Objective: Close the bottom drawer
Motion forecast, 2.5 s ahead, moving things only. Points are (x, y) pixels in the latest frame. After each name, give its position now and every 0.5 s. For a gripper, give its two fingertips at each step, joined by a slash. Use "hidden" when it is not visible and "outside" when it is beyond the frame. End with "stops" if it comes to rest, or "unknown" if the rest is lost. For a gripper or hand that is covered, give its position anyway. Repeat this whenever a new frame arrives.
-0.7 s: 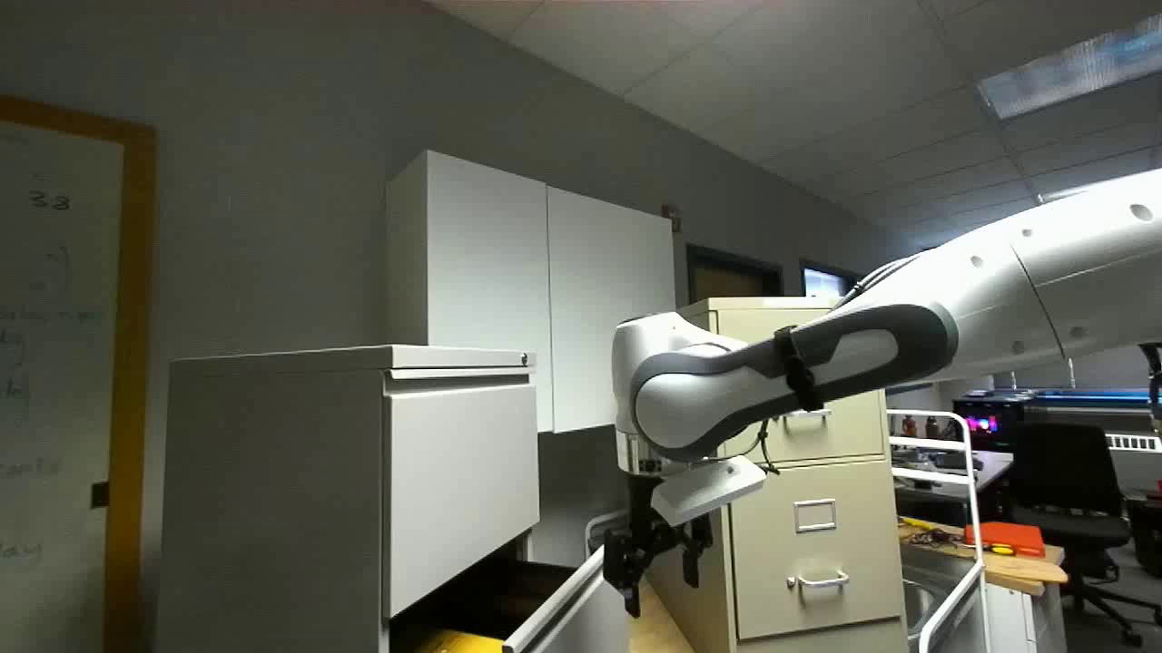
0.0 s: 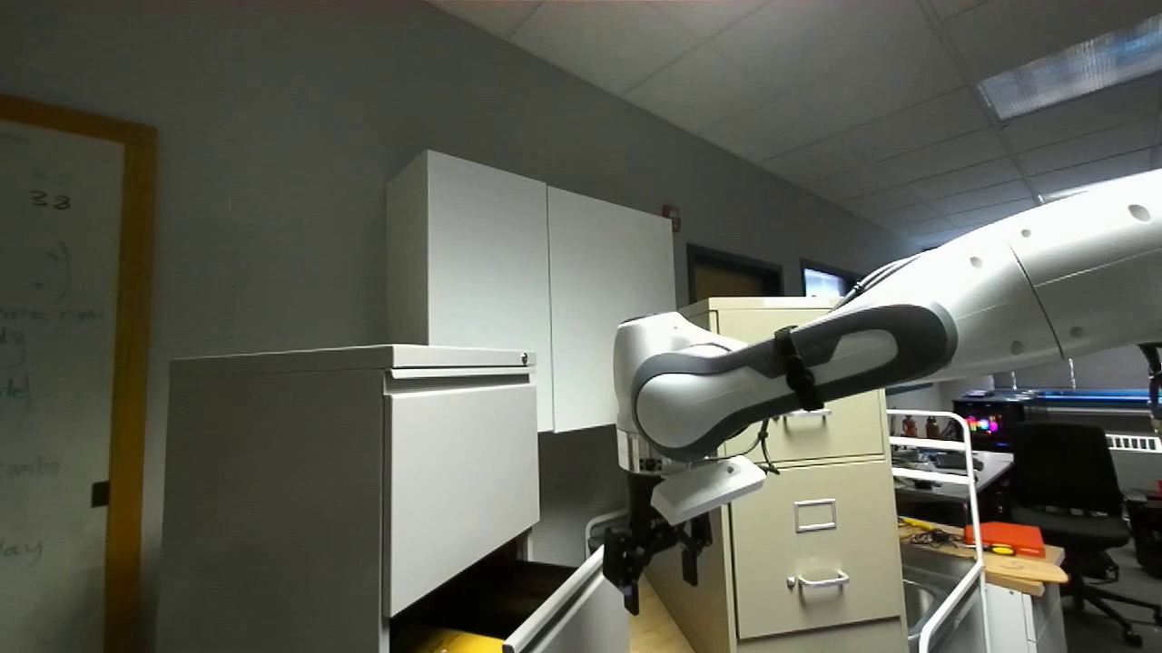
grey file cabinet drawer: (534, 613) (534, 613) (534, 613) (531, 613) (515, 612) (496, 611)
gripper: (690, 580)/(637, 607) (687, 569)/(637, 585) (672, 579)/(642, 583) (624, 574)/(621, 573) (595, 566)/(592, 565) (557, 556)/(555, 555)

